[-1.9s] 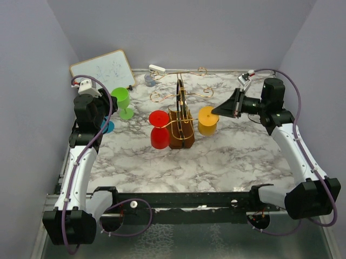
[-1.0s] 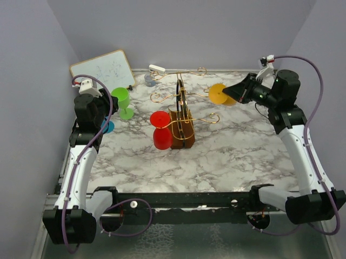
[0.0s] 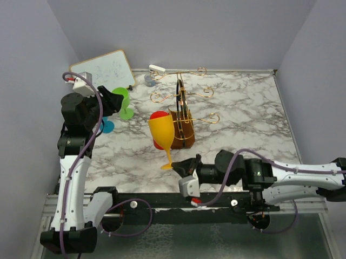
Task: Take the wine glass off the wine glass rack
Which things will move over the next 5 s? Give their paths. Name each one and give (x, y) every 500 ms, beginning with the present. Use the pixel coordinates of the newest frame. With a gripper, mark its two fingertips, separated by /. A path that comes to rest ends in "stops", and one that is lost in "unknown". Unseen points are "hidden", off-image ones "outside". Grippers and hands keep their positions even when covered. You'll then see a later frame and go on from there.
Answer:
yellow wine glass: (163, 138) (166, 151) (165, 153) (161, 154) (162, 154) (163, 154) (160, 155) (155, 153) (142, 146) (132, 136) (124, 122)
robot's left gripper: (114, 97)/(122, 95) (133, 119)/(140, 119) (146, 138)/(150, 140) (147, 144)/(152, 148) (141, 137)/(147, 140) (141, 136)/(148, 139) (143, 140)/(149, 143) (145, 143)/(145, 143) (130, 138)/(130, 138) (120, 131)/(120, 131) (111, 116)/(112, 116)
robot's right gripper: (171, 164)/(171, 164) (179, 176)/(179, 176) (177, 174)/(176, 173) (174, 173)/(174, 173) (176, 172)/(176, 172) (177, 172)/(177, 172) (174, 172)/(174, 172) (171, 172)/(170, 172) (175, 173)/(170, 172) (172, 173)/(168, 169) (172, 177)/(170, 170)

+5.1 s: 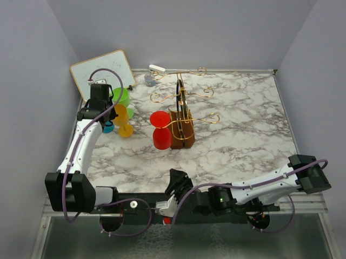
robot's left gripper: (109, 114)/(110, 114) (107, 111)/(113, 110) (101, 105)/(108, 102) (102, 106)/(109, 104) (104, 106)/(110, 104) stops
robot's right gripper: (173, 177)/(170, 170) (173, 178)/(171, 171) (157, 166)/(158, 156) (148, 95)/(156, 85) (160, 112)/(165, 109) (165, 112)/(170, 111) (164, 115)/(169, 113) (164, 116)/(169, 115) (163, 118)/(167, 116) (162, 118)/(165, 117) (161, 116)/(161, 116)

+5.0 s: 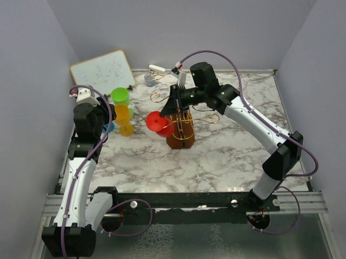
red wine glass: (160, 124) (161, 125) (166, 120) (161, 113) (149, 124) (151, 139) (160, 149) (163, 151) (166, 153) (164, 158) (162, 162)
robot's left gripper: (105, 107)/(112, 105) (105, 107)/(112, 105) (106, 107)/(112, 105) (106, 107)/(112, 105) (105, 107)/(112, 105) (107, 107)/(113, 105) (110, 96)/(117, 95) (133, 110)/(139, 111) (145, 138)/(149, 139) (146, 144)/(151, 146) (144, 147)/(150, 148)
robot's right gripper: (160, 115)/(161, 115) (161, 117)/(161, 117) (168, 114)/(168, 114) (163, 105)/(163, 105) (153, 114)/(153, 114) (160, 146)/(160, 145) (174, 171)/(174, 170) (176, 184)/(176, 184) (178, 179)/(178, 179) stops

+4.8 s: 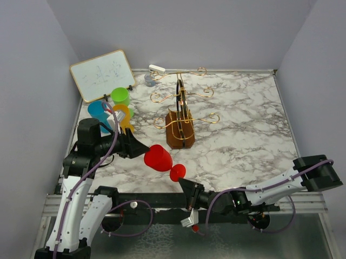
red wine glass: (163, 161) (160, 163) (155, 159) (134, 150) (123, 142) (114, 132) (112, 130) stops
robot's left gripper: (144, 146)/(150, 148) (144, 148)/(150, 150) (146, 150)/(146, 150) (122, 143)/(122, 143) (110, 135)/(111, 135) (101, 127)/(101, 127) (99, 126)/(100, 126) (93, 123)/(101, 120) (91, 99)/(100, 95) (101, 97)/(109, 94) (98, 99)/(106, 96)
robot's right gripper: (178, 179)/(178, 179) (176, 180)/(176, 180) (173, 179)/(173, 179) (178, 181)/(173, 180) (177, 180)/(173, 177) (179, 176)/(176, 173) (180, 175)/(177, 171) (180, 175)/(178, 171) (171, 174)/(170, 168) (148, 103)/(157, 90) (252, 63)/(261, 65)

